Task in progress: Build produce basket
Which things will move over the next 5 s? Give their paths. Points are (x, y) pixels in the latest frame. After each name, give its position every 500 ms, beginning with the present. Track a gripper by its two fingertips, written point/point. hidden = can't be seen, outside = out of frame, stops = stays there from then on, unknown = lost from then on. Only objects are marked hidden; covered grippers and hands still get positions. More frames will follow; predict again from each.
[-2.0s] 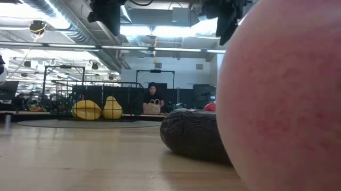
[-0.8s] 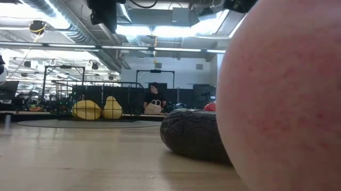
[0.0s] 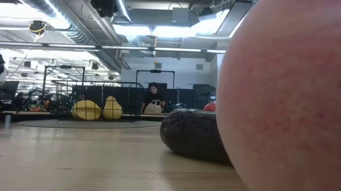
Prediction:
robot's left gripper: (112, 14)/(110, 10) outside (102, 0)/outside (105, 9)/(105, 5) (109, 14)/(109, 10) (118, 29)/(120, 27) (127, 40)/(130, 38) (137, 51)/(138, 50) (135, 52)/(136, 51) stops
robot's right gripper: outside outside outside/(238, 13) (218, 45)/(219, 57) (207, 67)/(215, 73) (201, 78)/(209, 82) (199, 78)/(208, 82) (198, 78)/(207, 82) stops

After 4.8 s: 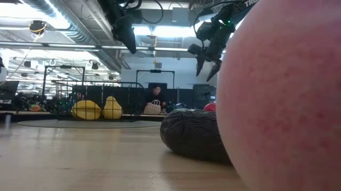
red pomegranate: (213, 112) (213, 112) (213, 112) (213, 112) (206, 112) (202, 112) (198, 112) (198, 112) (195, 112) (186, 112) (181, 111)
robot's right gripper: (196, 77)/(205, 81) (196, 78)/(206, 82) (201, 85)/(215, 89) (204, 98)/(219, 103) (202, 103)/(216, 109) (193, 100)/(207, 107) (190, 99)/(205, 107) (190, 100)/(205, 108) (188, 104)/(201, 112) (182, 99)/(194, 109) (179, 97)/(191, 108)

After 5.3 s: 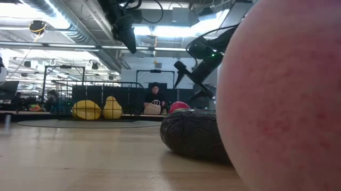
red pomegranate: (180, 111) (181, 111) (178, 111) (181, 111) (170, 111) (154, 111) (151, 111) stops
robot's right gripper: (172, 90)/(184, 102) (177, 78)/(190, 85) (177, 85)/(185, 89) (181, 98)/(184, 99) (179, 107)/(178, 106) (170, 102)/(170, 100) (155, 93)/(155, 92) (152, 96)/(154, 96) (152, 98)/(156, 100) (151, 99)/(156, 102) (151, 104)/(156, 106)

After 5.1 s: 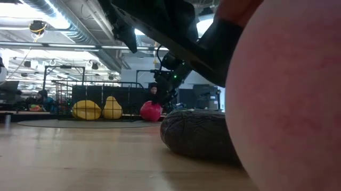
red pomegranate: (151, 111) (151, 111) (151, 111) (150, 111) (149, 111) (152, 111) (154, 111) (154, 111) (154, 111) (157, 111) (163, 111)
pink peach: (290, 96) (288, 96) (295, 95) (302, 95) (310, 95) (311, 96) (306, 96) (293, 96) (280, 97) (288, 96) (289, 95)
robot's right gripper: (152, 104)/(157, 107) (151, 104)/(155, 106) (153, 105)/(157, 108) (151, 106)/(157, 109) (152, 106)/(156, 108) (157, 105)/(160, 106) (173, 111)/(174, 112) (188, 113)/(189, 113) (194, 102)/(195, 101) (177, 94)/(178, 95) (173, 92)/(172, 91)

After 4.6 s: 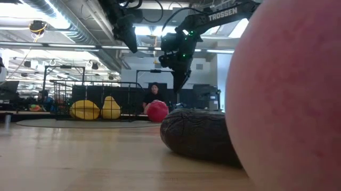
red pomegranate: (158, 111) (164, 111) (170, 111) (173, 111) (171, 111) (171, 111) (172, 111) (173, 111) (173, 111) (171, 111) (170, 111)
robot's left gripper: (136, 52)/(137, 51) (135, 52)/(136, 52) (136, 57)/(137, 56) (147, 59)/(148, 57) (147, 60)/(147, 59) stops
robot's right gripper: (174, 93)/(175, 94) (174, 90)/(173, 89) (178, 71)/(178, 73) (184, 66)/(183, 69) (184, 67)/(184, 71) (177, 66)/(180, 70) (174, 69)/(180, 72) (166, 72)/(181, 80) (165, 90)/(180, 97) (165, 97)/(178, 104) (167, 99)/(179, 106)

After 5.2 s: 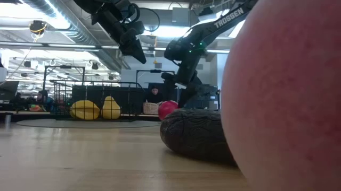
robot's right gripper: (166, 102)/(178, 109) (165, 106)/(177, 113) (162, 105)/(173, 112) (161, 105)/(173, 112) (159, 104)/(170, 110) (160, 100)/(172, 106) (161, 101)/(174, 107) (161, 101)/(174, 107) (161, 100)/(173, 105) (161, 98)/(173, 103) (162, 98)/(173, 102)

